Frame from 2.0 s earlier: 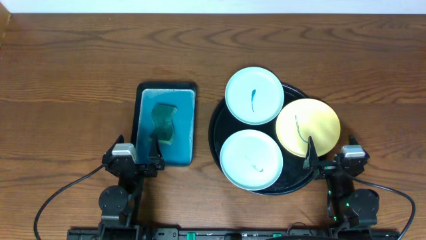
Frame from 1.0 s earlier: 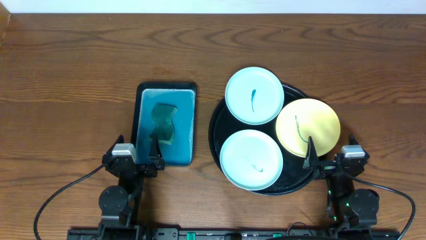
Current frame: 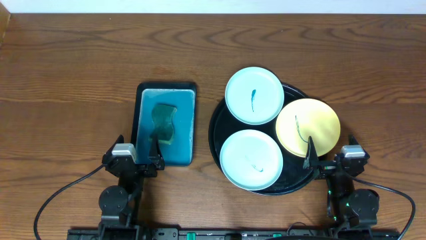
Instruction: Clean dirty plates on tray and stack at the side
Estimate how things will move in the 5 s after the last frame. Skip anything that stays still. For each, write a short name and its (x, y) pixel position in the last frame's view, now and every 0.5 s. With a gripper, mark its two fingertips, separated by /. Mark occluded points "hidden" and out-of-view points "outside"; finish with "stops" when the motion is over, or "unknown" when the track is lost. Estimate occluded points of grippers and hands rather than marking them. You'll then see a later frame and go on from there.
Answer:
robot's left gripper: (123, 138)/(154, 136) (123, 138)/(154, 136) (124, 143)/(155, 140) (121, 143)/(152, 136) (120, 141)/(152, 134) (120, 115)/(152, 108) (140, 115)/(165, 110) (150, 124)/(169, 120) stops
robot's right gripper: (310, 137)/(347, 135) (310, 137)/(347, 135) (308, 137)/(344, 135) (303, 136)/(338, 132) (287, 136)/(316, 132) (283, 136)/(312, 132) (283, 137)/(311, 134) stops

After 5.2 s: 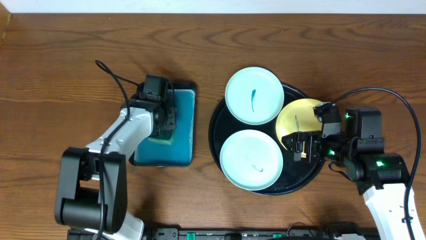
green and yellow sponge: (163, 123) (165, 124) (170, 125) (175, 125) (175, 121) (174, 117) (174, 116) (173, 117) (172, 122) (170, 131) (178, 132)
robot's left gripper: (157, 123)/(165, 122) (163, 123)/(165, 123) (172, 119)/(174, 119) (174, 123)/(175, 123) (177, 119)/(179, 119) (171, 112)/(172, 112) (171, 114)/(173, 114) (171, 115)/(172, 115) (168, 119)/(169, 119) (169, 129)/(170, 129) (178, 129)/(179, 129)
robot's right gripper: (283, 139)/(311, 136) (283, 139)/(312, 136) (283, 139)/(312, 136) (283, 139)/(312, 137) (283, 142)/(311, 140) (276, 148)/(301, 148) (269, 149)/(292, 149) (268, 149)/(288, 149) (268, 158)/(285, 159) (272, 161)/(275, 161) (276, 161)/(276, 161)

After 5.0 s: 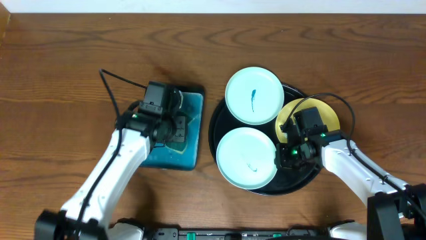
green and yellow sponge: (178, 132) (218, 134) (251, 152) (256, 153) (257, 154) (259, 155) (261, 157) (250, 148) (245, 145) (254, 155) (261, 166)
robot's left gripper: (178, 129)/(179, 129) (219, 132)/(220, 132) (256, 152)/(257, 152) (253, 154)/(255, 154) (233, 145)/(235, 145) (238, 139)/(240, 139) (256, 156)/(258, 156) (238, 149)/(240, 149) (233, 141)/(235, 141) (256, 157)/(257, 157) (258, 161)/(260, 161)

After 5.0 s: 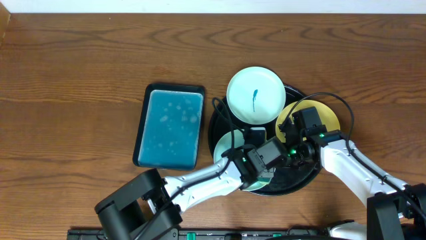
green and yellow sponge: (261, 166) (245, 148) (224, 135) (193, 132) (169, 131) stops
light blue plate: (244, 160) (244, 158) (244, 159) (244, 163) (242, 164) (247, 154) (262, 140) (268, 128) (263, 123) (263, 119) (265, 118)
robot's left gripper: (258, 161)/(260, 161) (237, 148)/(239, 148) (215, 131)/(217, 130) (164, 121)/(166, 121) (161, 131)/(163, 130) (162, 132)/(163, 131) (167, 129)/(169, 129) stops
robot's right gripper: (274, 161)/(274, 161) (273, 161)/(274, 161) (272, 161)/(278, 161) (272, 161)/(275, 161) (270, 161)/(270, 161) (275, 152)/(275, 152) (293, 136)/(293, 136) (298, 119)/(298, 119) (282, 115)/(282, 115) (278, 112)/(278, 112) (280, 108)/(280, 108)

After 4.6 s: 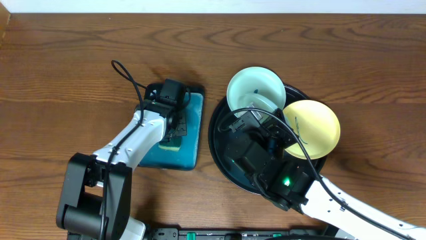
light blue plate: (264, 119) (265, 118) (275, 109) (299, 97) (343, 97) (360, 111) (370, 119) stops
yellow plate: (308, 129) (308, 129) (308, 129) (308, 129) (308, 129) (308, 129) (308, 129) (308, 129) (307, 126) (293, 128) (264, 145)
robot's right gripper: (279, 110)/(279, 110) (280, 108)/(280, 108) (282, 107)/(282, 107) (326, 102)/(326, 102) (393, 126)/(393, 126) (394, 152)/(394, 152) (364, 120)/(370, 130) (332, 128)/(341, 134) (336, 133)/(336, 133) (324, 128)/(324, 128) (292, 145)/(292, 145)

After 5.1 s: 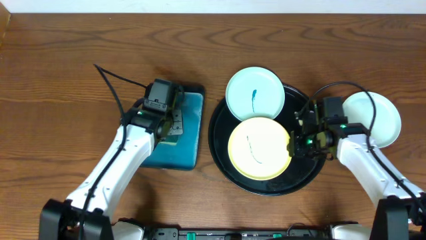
green and yellow sponge: (170, 125) (172, 123) (175, 121) (177, 127) (177, 125) (176, 120) (176, 118) (176, 118) (176, 122) stops
robot's left gripper: (166, 122)/(167, 122) (168, 120)/(170, 120) (171, 119)/(173, 119) (174, 127)/(176, 127) (175, 124)/(177, 124) (173, 123)/(175, 123) (171, 115)/(173, 115) (171, 115)/(173, 115) (172, 120)/(174, 120) (174, 127)/(176, 127) (175, 125)/(176, 125)

